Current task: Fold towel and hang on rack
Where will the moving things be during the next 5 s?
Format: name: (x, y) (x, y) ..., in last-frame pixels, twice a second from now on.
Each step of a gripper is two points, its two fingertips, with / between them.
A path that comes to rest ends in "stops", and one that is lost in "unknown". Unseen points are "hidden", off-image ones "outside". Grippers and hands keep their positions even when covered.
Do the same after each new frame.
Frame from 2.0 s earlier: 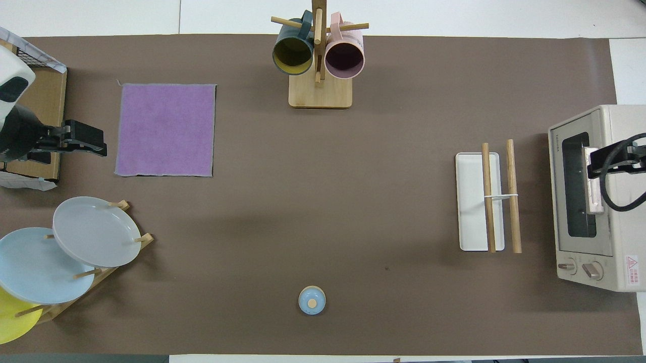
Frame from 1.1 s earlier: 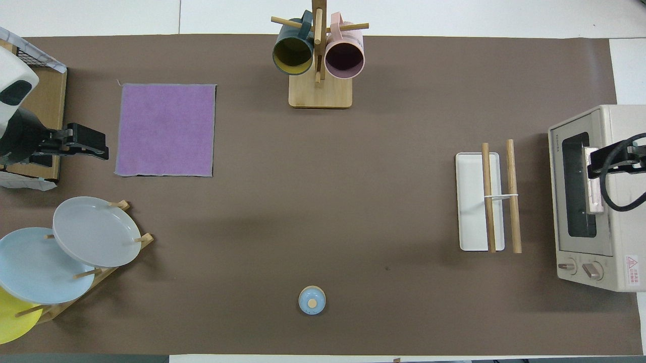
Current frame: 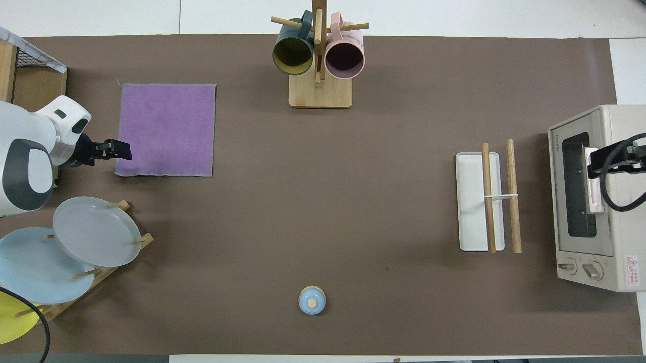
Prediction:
purple and grey towel: (167, 130) (167, 130) (167, 130) (167, 131) (167, 131) (168, 130) (200, 134) stops
robot's left gripper: (130, 156)/(97, 162) (129, 159)/(105, 164) (121, 164)/(109, 166) (118, 167)/(117, 167) (113, 161)/(113, 161) (137, 148)/(136, 148) (200, 169)/(199, 168) (208, 176)/(184, 173) (181, 154)/(145, 153) (190, 157)/(159, 158) (193, 156)/(165, 157)

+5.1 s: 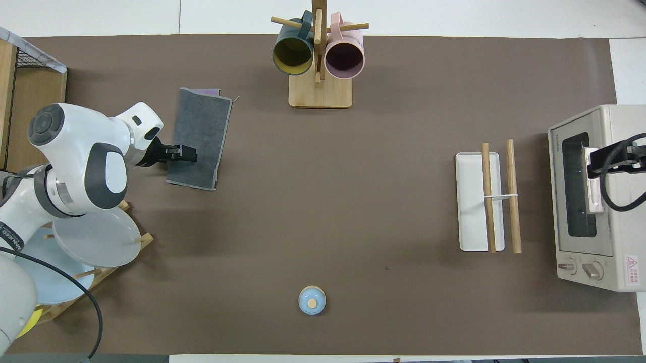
purple and grey towel: (200, 138) (200, 138) (197, 137) (190, 140) (194, 155) (236, 164) (271, 165) (304, 167) (311, 169) stops
robot's left gripper: (193, 157)/(165, 157) (187, 158)/(176, 158) (181, 157)/(180, 157) (169, 140)/(168, 140) (187, 141)/(186, 142) (226, 148)/(226, 149) (271, 150)/(272, 152) (307, 156)/(307, 157) stops
robot's right gripper: outside/(594, 171) outside/(594, 171) outside/(594, 171) outside/(594, 171) outside/(593, 172) (568, 179)/(518, 172) (494, 175)/(464, 137) (398, 175)/(388, 119) (379, 181)/(371, 127) (346, 177)/(339, 126) (327, 164)/(324, 151)

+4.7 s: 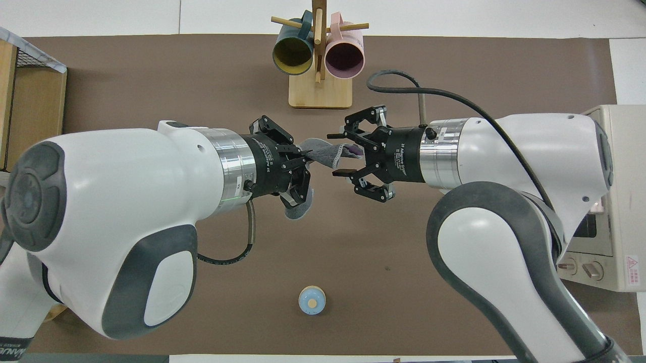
purple and grey towel: (313, 168) (313, 170) (320, 178) (361, 201) (432, 213) (487, 210) (507, 207) (505, 207) (495, 211) stops
robot's left gripper: (308, 154)/(309, 156) (308, 154)/(309, 156) (311, 149)/(322, 174) (276, 127)/(290, 181) (205, 111)/(198, 163) (173, 121)/(143, 158) (119, 141)/(68, 156) (102, 168)/(47, 169) (105, 163)/(51, 165) stops
robot's right gripper: (337, 172)/(331, 135) (325, 158)/(325, 157) (325, 166)/(325, 165) (390, 196)/(389, 196) (463, 208)/(462, 208) (520, 200)/(519, 200) (538, 193)/(537, 194) (544, 192)/(538, 193) (564, 189)/(527, 196) (599, 177)/(553, 185) (644, 171)/(586, 173)

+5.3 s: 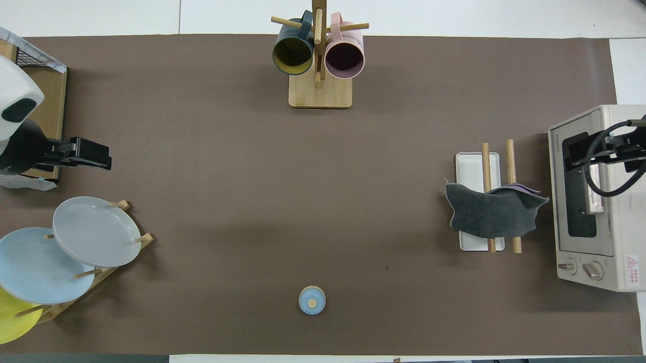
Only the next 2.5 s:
robot's left gripper: (105, 163)/(51, 165) (102, 162)/(48, 164) (82, 160)/(28, 165) stops
robot's right gripper: (628, 165)/(571, 164) (621, 165)/(564, 165) (635, 167)/(577, 165) (640, 175)/(580, 174) outside/(588, 171) outside/(589, 166)

